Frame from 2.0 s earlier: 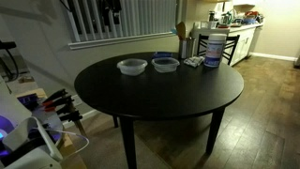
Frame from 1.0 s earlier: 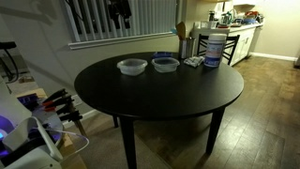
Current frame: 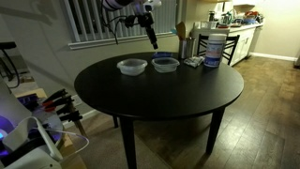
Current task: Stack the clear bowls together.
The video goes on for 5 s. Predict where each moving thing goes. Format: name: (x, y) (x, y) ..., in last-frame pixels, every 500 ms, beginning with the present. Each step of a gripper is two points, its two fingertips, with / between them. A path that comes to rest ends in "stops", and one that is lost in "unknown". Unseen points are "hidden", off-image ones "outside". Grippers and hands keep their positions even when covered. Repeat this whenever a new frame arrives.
clear plastic bowl: (165, 65) (165, 65) (165, 65) (165, 65) (165, 64) (165, 64) (165, 63) (165, 63) (165, 63) (161, 55) (144, 47)
gripper: (156, 48)/(153, 44) (159, 57)/(159, 51) (164, 62)/(163, 56) (164, 68)/(163, 63) (166, 67)/(165, 64) (167, 59)/(167, 59) (164, 64)/(163, 62) (163, 70)/(162, 67) (164, 68)/(164, 68) (164, 58)/(164, 58) (144, 46)/(144, 45)

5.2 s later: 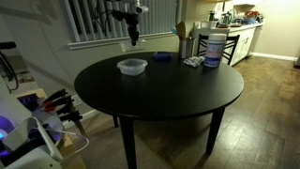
clear plastic bowl: (133, 46) (120, 49) (122, 49) (126, 50) (130, 54) (132, 58) stops
gripper: (134, 46)/(134, 46) (124, 48)/(123, 48) (128, 45)/(128, 45) (131, 46)/(130, 46) (136, 48)/(134, 48) (139, 47)/(132, 48) (140, 48)/(132, 49) (138, 43)/(134, 43) (136, 39)/(136, 39) (135, 49)/(135, 49) (136, 52)/(136, 52)

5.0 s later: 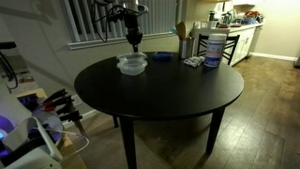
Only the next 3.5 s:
gripper: (136, 52)/(136, 52) (139, 56)/(139, 56) (139, 57)/(138, 57) (140, 62)/(140, 62) (138, 63)/(138, 63) (137, 55)/(137, 55) (129, 49)/(128, 48) (128, 48)/(125, 47)

